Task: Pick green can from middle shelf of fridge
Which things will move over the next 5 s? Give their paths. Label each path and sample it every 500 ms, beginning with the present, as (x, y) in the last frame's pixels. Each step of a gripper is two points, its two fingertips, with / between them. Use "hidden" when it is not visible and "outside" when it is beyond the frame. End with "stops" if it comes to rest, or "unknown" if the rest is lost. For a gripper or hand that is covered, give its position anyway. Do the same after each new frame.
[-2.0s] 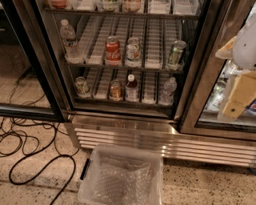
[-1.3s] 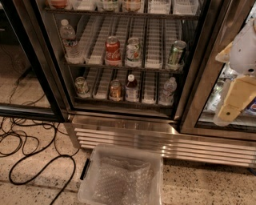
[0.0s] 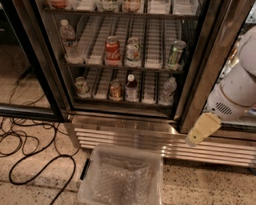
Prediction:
robot gripper: (197, 120)/(188, 144) (171, 128)/(178, 128) (159, 128)/(171, 120) (154, 124)/(166, 118) (146, 122)/(159, 116) (142, 113)/(156, 108) (141, 109)/(156, 105) (139, 104)/(156, 101) (138, 96)/(158, 92) (143, 87)/(164, 83) (146, 81)/(170, 78)

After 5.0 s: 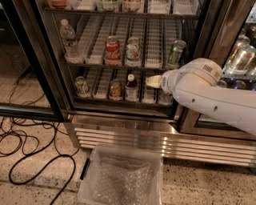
robot gripper: (146, 81)/(170, 78) (148, 79)/(173, 77) (152, 77)/(178, 75) (154, 72)/(181, 71) (158, 68)/(184, 68) (159, 68)/(185, 68) (159, 68)/(185, 68) (159, 67)/(185, 68) (154, 67)/(180, 67) (149, 67)/(175, 65) (150, 67)/(176, 65)

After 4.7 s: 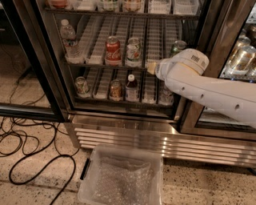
robot gripper: (148, 67)/(174, 65) (151, 66)/(177, 65) (154, 66)/(181, 66) (158, 66)/(184, 67) (160, 64)/(186, 66) (161, 62)/(187, 64) (161, 61)/(187, 63) (161, 59)/(187, 61) (162, 59)/(188, 61) stops

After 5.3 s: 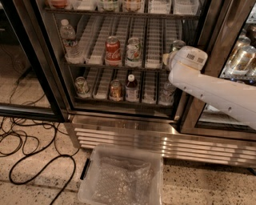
robot gripper: (164, 57)/(188, 60) (164, 56)/(188, 59) (164, 54)/(188, 58) (165, 53)/(187, 57) (167, 53)/(185, 56) (167, 53)/(185, 56) (167, 52)/(185, 56) (167, 49)/(185, 52) stops

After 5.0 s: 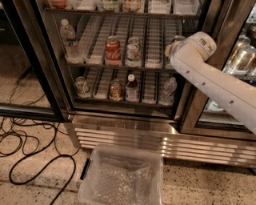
green soda can: (176, 50) (175, 49) (175, 45) (175, 40) (174, 37) (173, 46) (172, 60) (170, 66) (165, 75) (158, 84) (149, 90)
robot gripper: (167, 48)/(185, 51) (167, 47)/(185, 51) (167, 42)/(185, 47) (167, 35)/(184, 41) (165, 33)/(183, 39) (164, 41)/(183, 48) (162, 55)/(182, 64) (159, 60)/(179, 69) (155, 70)/(174, 79) (148, 78)/(168, 88) (138, 86)/(158, 95)

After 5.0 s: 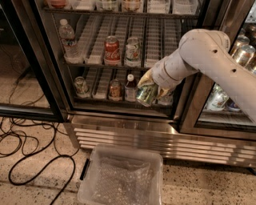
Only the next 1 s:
green soda can: (149, 90) (141, 101) (128, 120)
robot gripper: (138, 86)/(158, 95) (131, 96)/(150, 106) (118, 113)/(136, 125)

